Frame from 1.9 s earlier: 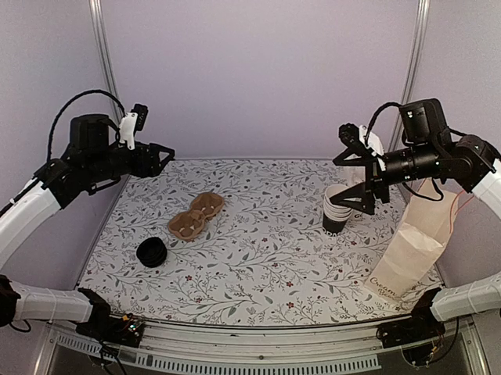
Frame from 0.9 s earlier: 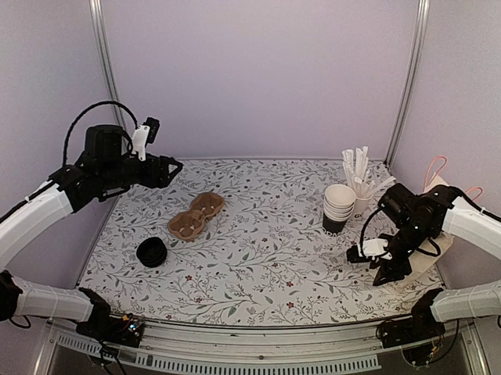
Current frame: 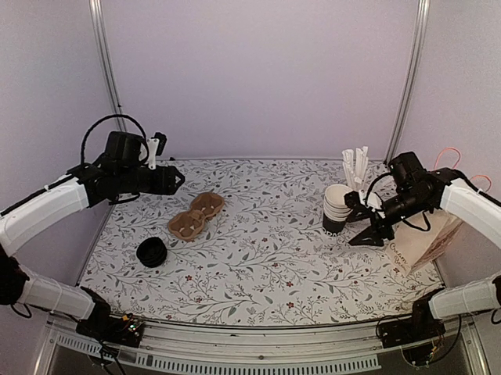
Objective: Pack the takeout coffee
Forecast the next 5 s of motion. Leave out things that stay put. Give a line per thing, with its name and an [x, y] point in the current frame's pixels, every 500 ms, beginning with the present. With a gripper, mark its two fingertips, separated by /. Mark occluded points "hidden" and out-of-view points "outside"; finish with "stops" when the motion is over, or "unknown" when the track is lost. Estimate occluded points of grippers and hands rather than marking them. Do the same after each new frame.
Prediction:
stack of paper cups: [337, 209] [337, 209] [337, 209] [337, 209] [337, 209] [337, 209] [336, 209] [327, 206] [313, 189] [302, 180] [298, 184]
black paper coffee cup: [338, 202] [338, 202] [338, 202] [338, 202] [338, 202] [338, 202] [337, 202] [330, 198] [315, 181] [304, 169] [302, 165]
robot's left gripper: [165, 178]/[184, 180] [173, 203]/[188, 205] [200, 157]/[223, 164] [208, 172]/[226, 175] [209, 170]/[227, 172] [209, 170]/[227, 172] stops
robot's right gripper: [350, 243]/[348, 221] [314, 262]/[312, 243] [305, 188]/[310, 177] [321, 201]/[326, 192] [329, 205]/[334, 197] [331, 207]/[335, 202] [332, 205]/[333, 204] [325, 197]/[325, 197] [306, 157]/[306, 157] [304, 166]/[304, 165] [297, 165]/[298, 165]

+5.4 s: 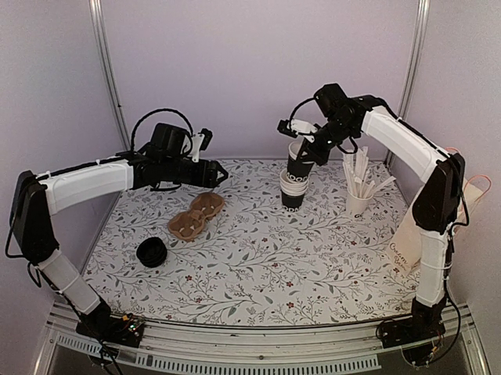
black paper coffee cup: [300, 161] [291, 184] [279, 246] [273, 262] stops
black cup lid: [151, 250] [151, 250] [151, 250] [151, 250] [151, 250] [151, 250] [151, 250] [151, 250] [150, 250] [148, 243] [147, 237]
robot's left gripper: [209, 174]/[227, 176] [208, 171]/[226, 174] [194, 166]/[212, 167] [194, 166]/[212, 167] [191, 166]/[208, 167] [172, 193]/[186, 193] [151, 238]/[165, 240] [153, 249]/[163, 251] [156, 249]/[162, 251] [158, 249]/[161, 249] [155, 233]/[157, 234]
robot's right gripper: [299, 159]/[299, 159] [293, 185]/[293, 185] [280, 259]/[280, 258] [273, 269]/[272, 265] [286, 260]/[282, 248] [327, 247]/[327, 234] [333, 238]/[335, 221] [334, 240]/[337, 222] stops

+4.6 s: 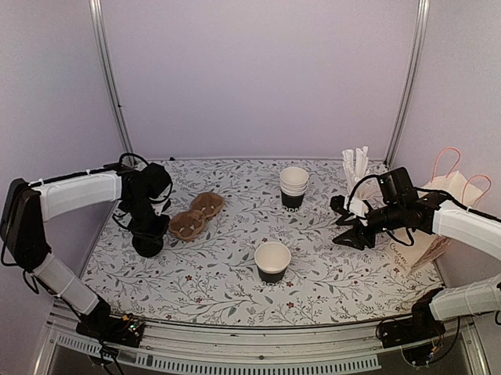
black cup lid: [147, 241] [146, 236] [159, 208] [175, 180] [215, 151] [246, 163] [260, 166] [259, 159] [260, 161] [260, 161] [254, 160]
robot's left gripper: [158, 242]/[160, 243] [157, 235]/[159, 235] [146, 210]/[147, 209] [188, 177]/[188, 177] [214, 150]/[214, 150] [242, 161]/[242, 161] [259, 166]/[258, 166] [256, 157]/[255, 157] [258, 158]/[258, 158] [258, 158]/[257, 158] [261, 160]/[257, 159]
robot's right gripper: [334, 241]/[337, 223] [334, 242]/[337, 225] [334, 243]/[337, 226] [332, 234]/[333, 212] [305, 162]/[303, 134] [285, 172]/[279, 142] [273, 180]/[269, 150] [268, 176]/[268, 147] [266, 173]/[268, 144] [263, 172]/[267, 145] [263, 170]/[267, 147]

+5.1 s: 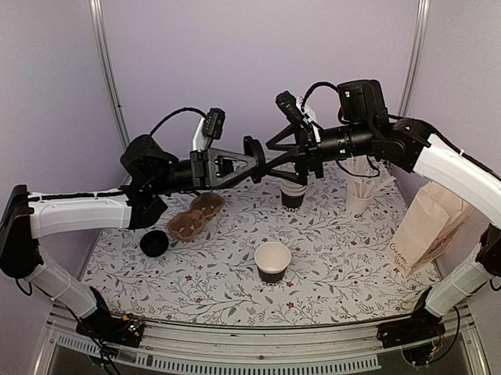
black cup lid: [254, 159] [232, 194] [239, 222] [245, 231] [247, 234] [247, 234] [247, 234] [246, 234] [240, 234] [238, 233] [245, 196]
robot's left gripper: [261, 163]/[256, 161] [236, 182]/[237, 180] [244, 214]/[249, 213] [249, 220]/[254, 218] [238, 221]/[246, 222] [252, 233]/[258, 235] [248, 239]/[253, 241] [249, 240]/[255, 243] [248, 239]/[252, 242] [248, 239]/[250, 240] [260, 191]/[263, 192]
robot's right gripper: [263, 169]/[268, 146] [278, 186]/[282, 161] [280, 200]/[284, 175] [285, 211]/[289, 186] [293, 215]/[297, 189] [300, 214]/[305, 189] [302, 215]/[306, 189] [302, 215]/[307, 190] [302, 215]/[307, 190] [302, 215]/[307, 190] [304, 200]/[307, 172]

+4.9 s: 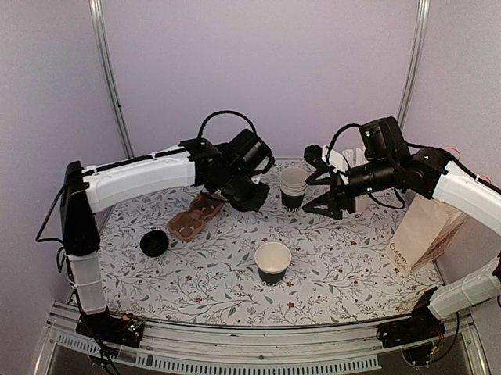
black cup lid: [244, 199] [249, 170] [256, 153] [257, 150] [256, 147] [255, 147] [254, 148] [254, 149] [266, 183] [283, 217] [287, 237]
robot's left gripper: [258, 202]/[260, 203] [253, 167]/[254, 167] [253, 148]/[252, 148] [252, 144]/[251, 143] [249, 142]/[248, 142] [248, 141]/[246, 141] [248, 141]/[247, 141] [249, 145]/[245, 143] [232, 173]/[231, 168] [231, 255]/[242, 254] [253, 272]/[264, 272]
robot's right gripper: [304, 208]/[308, 182] [302, 192]/[301, 157] [278, 170]/[279, 137] [266, 166]/[269, 134] [256, 167]/[261, 136] [256, 164]/[260, 137] [254, 161]/[259, 133] [253, 159]/[258, 135] [266, 193]/[269, 167] [286, 228]/[283, 202] [288, 246]/[284, 222]

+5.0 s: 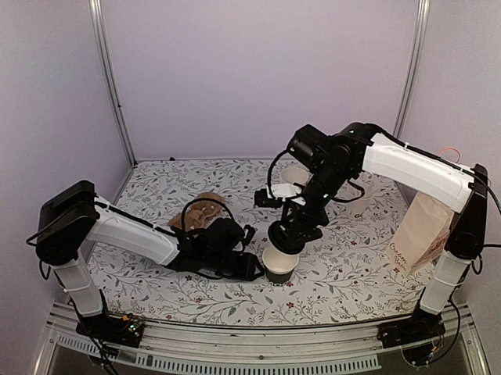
black cup lid: [287, 237] [290, 251] [287, 254] [287, 257] [287, 258] [288, 258] [291, 255] stops
robot's left gripper: [253, 272]/[264, 272] [250, 272]/[261, 273] [239, 276]/[251, 278] [240, 277]/[251, 278] [240, 277]/[251, 278] [241, 277]/[252, 278] [240, 278]/[251, 279] [241, 278]/[251, 280] [242, 279]/[252, 280] [238, 279]/[249, 280] [234, 274]/[247, 275]
robot's right gripper: [288, 246]/[284, 222] [292, 260]/[287, 237] [288, 261]/[284, 238] [287, 266]/[283, 243] [288, 268]/[283, 244] [290, 268]/[286, 243] [292, 264]/[287, 239] [293, 263]/[288, 237] [293, 262]/[288, 238] [291, 262]/[285, 234] [291, 259]/[285, 229]

